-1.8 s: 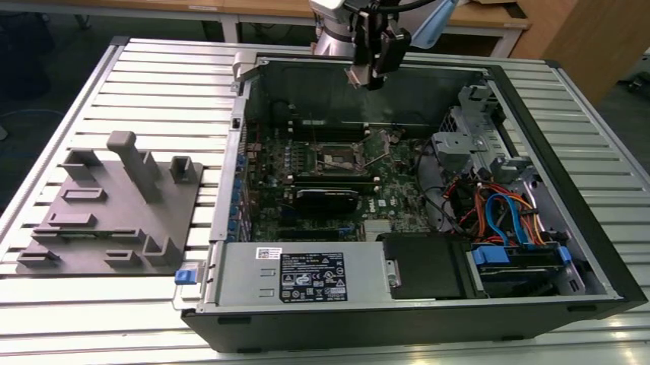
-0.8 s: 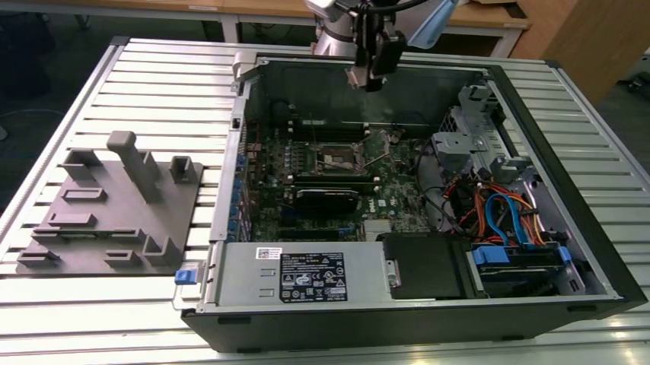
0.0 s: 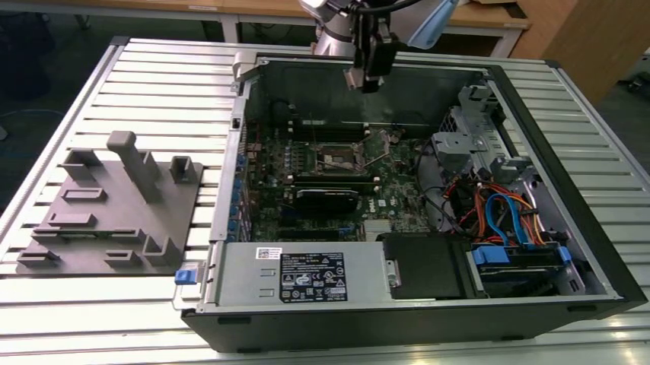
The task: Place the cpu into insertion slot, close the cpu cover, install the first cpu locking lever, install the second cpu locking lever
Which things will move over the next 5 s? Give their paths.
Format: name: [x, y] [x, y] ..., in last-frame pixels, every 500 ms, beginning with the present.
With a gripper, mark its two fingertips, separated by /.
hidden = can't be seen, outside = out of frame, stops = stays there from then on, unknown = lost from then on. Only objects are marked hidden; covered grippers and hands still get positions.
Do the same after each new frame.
silver CPU chip: [357, 78] [357, 78] [357, 78] [357, 78] [356, 78] [356, 79] [355, 83] [354, 87] [353, 91] [352, 95] [351, 98]
gripper: [366, 99]/[359, 80] [365, 100]/[359, 80] [365, 100]/[359, 80] [365, 100]/[359, 80] [365, 100]/[359, 81] [365, 101]/[359, 81] [364, 105]/[359, 86] [363, 110]/[358, 90] [359, 113]/[355, 93] [358, 117]/[354, 97] [357, 120]/[353, 101]

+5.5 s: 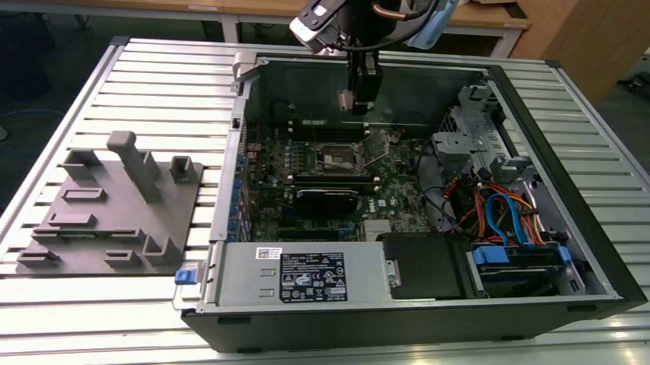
silver CPU chip: [350, 99] [350, 99] [350, 101] [349, 105] [348, 108] [347, 111] [346, 112] [346, 112] [346, 114] stops
gripper: [357, 120]/[353, 101] [357, 120]/[353, 101] [357, 122]/[353, 102] [356, 126]/[352, 107] [354, 130]/[350, 111] [352, 132]/[349, 113] [352, 132]/[349, 113] [352, 132]/[349, 113] [352, 133]/[349, 114] [351, 137]/[348, 118] [351, 139]/[347, 120]

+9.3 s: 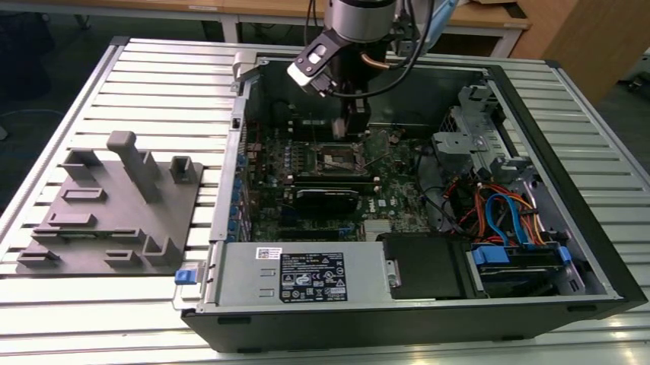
silver CPU chip: [343, 128] [343, 130] [342, 133] [341, 136] [341, 137] [341, 137] [341, 138] [341, 142] stops
gripper: [349, 147]/[346, 128] [348, 151]/[345, 132] [347, 154]/[344, 136] [347, 156]/[344, 137] [347, 156]/[344, 137] [347, 156]/[344, 137] [347, 157]/[344, 138] [345, 161]/[343, 142] stops

